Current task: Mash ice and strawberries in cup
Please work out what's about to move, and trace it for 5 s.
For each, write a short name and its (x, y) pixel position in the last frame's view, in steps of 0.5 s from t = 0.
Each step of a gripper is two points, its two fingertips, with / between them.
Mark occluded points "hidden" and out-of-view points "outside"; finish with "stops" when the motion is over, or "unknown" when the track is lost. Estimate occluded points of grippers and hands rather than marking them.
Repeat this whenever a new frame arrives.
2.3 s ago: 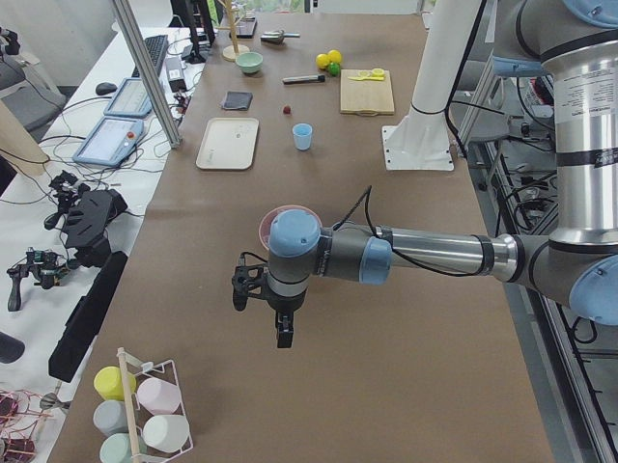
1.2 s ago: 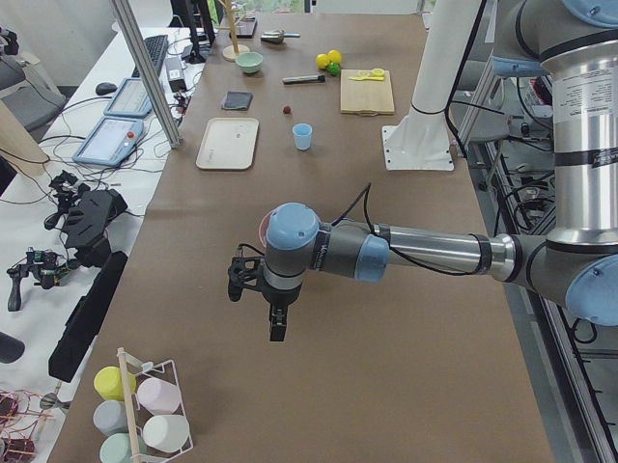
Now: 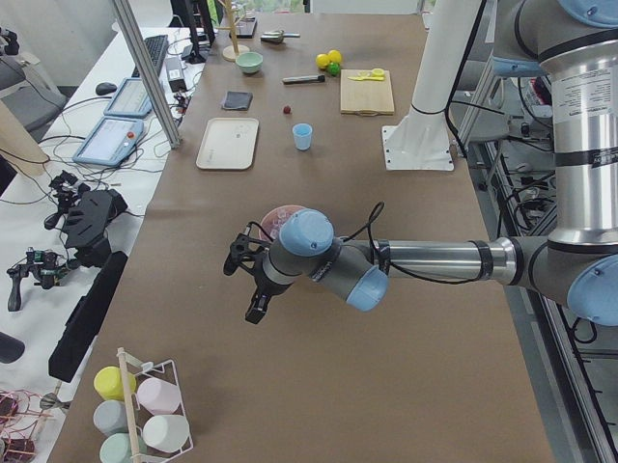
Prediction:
robot's left gripper: (249, 314)/(263, 282) (248, 290)/(267, 263) (269, 257)/(283, 232) (279, 236)/(288, 213) (286, 231)/(294, 209) (288, 235)/(296, 213) stops

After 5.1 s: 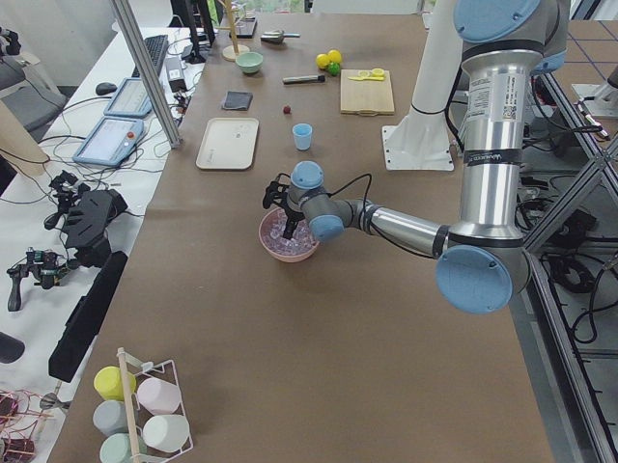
clear ice cube: (287, 237) (288, 233) (285, 225) (282, 217) (279, 208) (278, 183) (280, 157) (291, 140) (299, 128) stops
robot's left gripper: (288, 237)/(295, 218) (289, 232)/(294, 221) (290, 229)/(294, 217) (288, 222)/(293, 211) (283, 210)/(288, 198) (273, 178)/(277, 167) (280, 151)/(282, 139) (292, 131)/(293, 120) (294, 124)/(294, 113) (287, 116)/(287, 104) (293, 121)/(293, 110)

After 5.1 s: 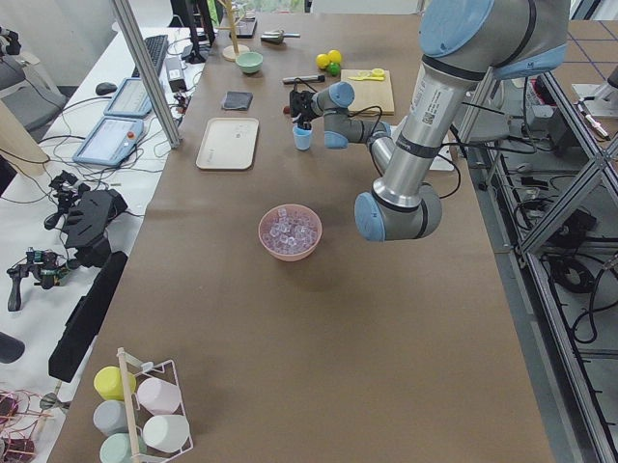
robot's left gripper: (295, 123)/(294, 111) (297, 127)/(296, 115) (298, 130)/(298, 109) (299, 130)/(299, 108) (301, 142)/(303, 122) (292, 176)/(300, 157) (284, 213)/(296, 195) (279, 227)/(291, 210) (281, 230)/(289, 219) (281, 233)/(290, 223) (282, 234)/(289, 224)

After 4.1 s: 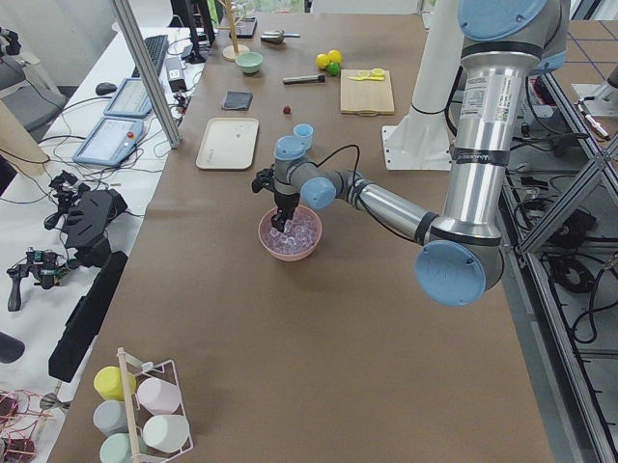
robot's left gripper: (281, 232)/(290, 220) (282, 234)/(290, 223) (282, 234)/(289, 225) (282, 234)/(289, 225) (280, 226)/(283, 222) (272, 201)/(275, 196) (280, 163)/(282, 158) (293, 138)/(293, 132) (300, 127)/(300, 122) (306, 133)/(306, 118) (306, 143)/(308, 123)

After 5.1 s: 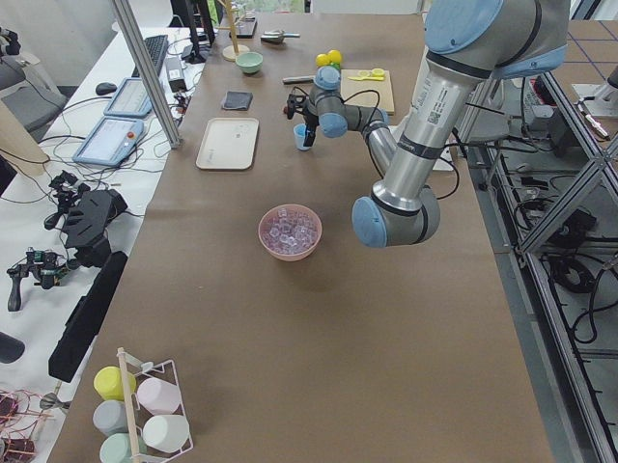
robot's left gripper: (305, 146)/(308, 127) (298, 171)/(305, 155) (280, 227)/(291, 208) (264, 298)/(275, 269) (286, 337)/(295, 304) (290, 342)/(299, 308) (293, 344)/(302, 310) (299, 348)/(307, 314) (305, 353)/(314, 319) (309, 348)/(317, 313) (308, 347)/(316, 312)
robot's right gripper: (309, 9)/(307, 3) (309, 10)/(307, 3) (309, 10)/(307, 4) (309, 10)/(307, 4) (303, 18)/(302, 11) (292, 55)/(293, 47) (290, 95)/(292, 85) (286, 110)/(288, 100) (288, 113)/(289, 102) (288, 113)/(288, 107) (286, 111)/(287, 107)

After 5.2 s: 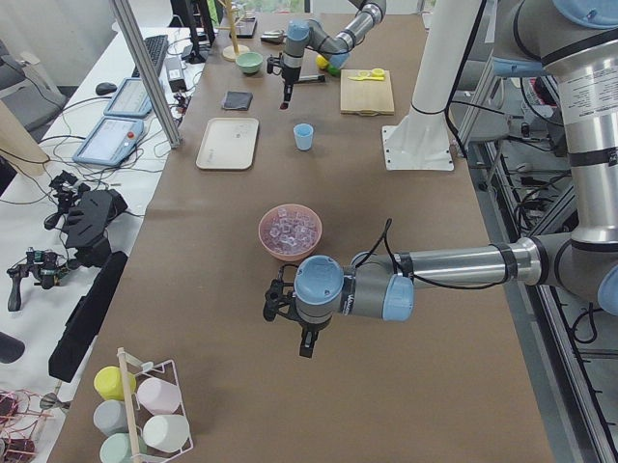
red strawberry: (283, 107) (290, 111) (298, 116) hidden hidden hidden hidden hidden hidden hidden hidden
robot's left gripper: (307, 347)/(316, 312) (304, 344)/(312, 309) (301, 343)/(311, 308) (300, 342)/(310, 308) (304, 348)/(313, 313) (303, 347)/(309, 312) (302, 346)/(307, 311) (302, 346)/(308, 311) (300, 351)/(307, 316) (299, 357)/(306, 322) (299, 358)/(306, 322)
robot's right gripper: (285, 108)/(285, 105) (292, 110)/(292, 107) (300, 116)/(300, 113) (305, 121)/(304, 113) (304, 115)/(305, 105) (293, 104)/(295, 93) (288, 86)/(287, 74) (286, 80)/(286, 69) (290, 83)/(290, 71) (294, 84)/(294, 74) (296, 87)/(296, 77)

